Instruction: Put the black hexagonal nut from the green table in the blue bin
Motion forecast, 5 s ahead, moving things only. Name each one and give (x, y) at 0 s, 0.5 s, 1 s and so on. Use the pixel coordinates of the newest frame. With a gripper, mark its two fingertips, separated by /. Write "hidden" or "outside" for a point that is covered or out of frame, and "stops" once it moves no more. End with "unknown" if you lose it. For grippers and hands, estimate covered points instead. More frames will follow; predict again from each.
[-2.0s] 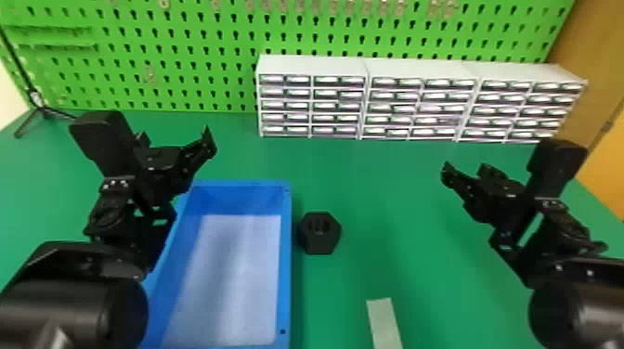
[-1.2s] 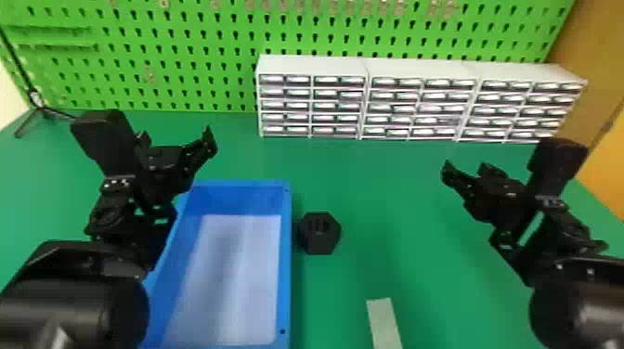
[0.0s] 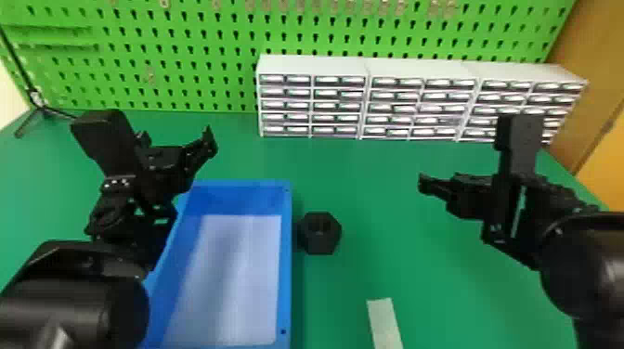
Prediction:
robot's right gripper: (422, 174)/(454, 173) (408, 195)/(440, 193) (398, 197)/(430, 193) (376, 204)/(407, 198) (364, 212)/(394, 204) (362, 214)/(392, 207) (360, 216)/(390, 209) (360, 217)/(389, 210) (359, 217)/(389, 210) (357, 218)/(386, 211) (362, 221)/(391, 214)

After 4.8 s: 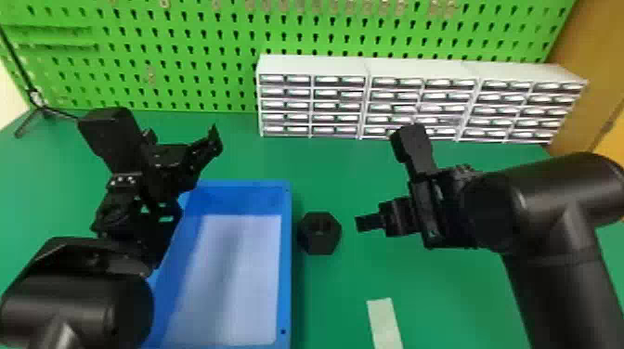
robot's right gripper: (359, 220)/(388, 213) (364, 225)/(393, 218) (359, 218)/(386, 211) (342, 215)/(368, 207) (331, 217)/(356, 207) (329, 212)/(354, 202) (325, 213)/(349, 203) (325, 215)/(348, 206) (325, 218)/(348, 208) (325, 222)/(348, 212) (326, 224)/(349, 213)

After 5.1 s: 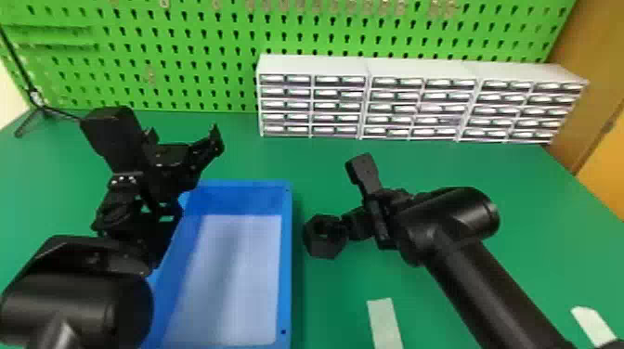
black hexagonal nut: (325, 237) (327, 234) (329, 233) (338, 217) (366, 186) (362, 160) (310, 160) (268, 178) (247, 191) (241, 200) (244, 210)
robot's right gripper: (326, 224)/(349, 214) (330, 223)/(342, 217) (331, 222)/(339, 218) (342, 203)/(350, 199) (373, 176)/(381, 173) (380, 143)/(390, 140) (310, 141)/(319, 136) (270, 160)/(279, 153) (248, 172)/(256, 165) (235, 184)/(256, 164) (237, 182)/(259, 162)

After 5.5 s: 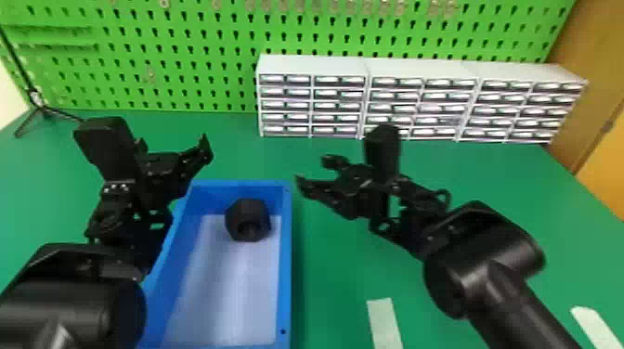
robot's left gripper: (151, 139)/(206, 135) (151, 140)/(206, 136) (151, 140)/(206, 136) (147, 143)/(202, 138) (138, 145)/(193, 140) (114, 152)/(171, 144) (106, 153)/(164, 144) (111, 152)/(168, 144) (114, 151)/(170, 144) (115, 149)/(172, 142) (119, 149)/(175, 142)
robot's right gripper: (294, 172)/(317, 156) (366, 165)/(392, 155) (410, 160)/(439, 154) (445, 163)/(475, 162) (465, 168)/(495, 170) (482, 173)/(511, 177) (477, 174)/(506, 178) (467, 171)/(495, 174) stops

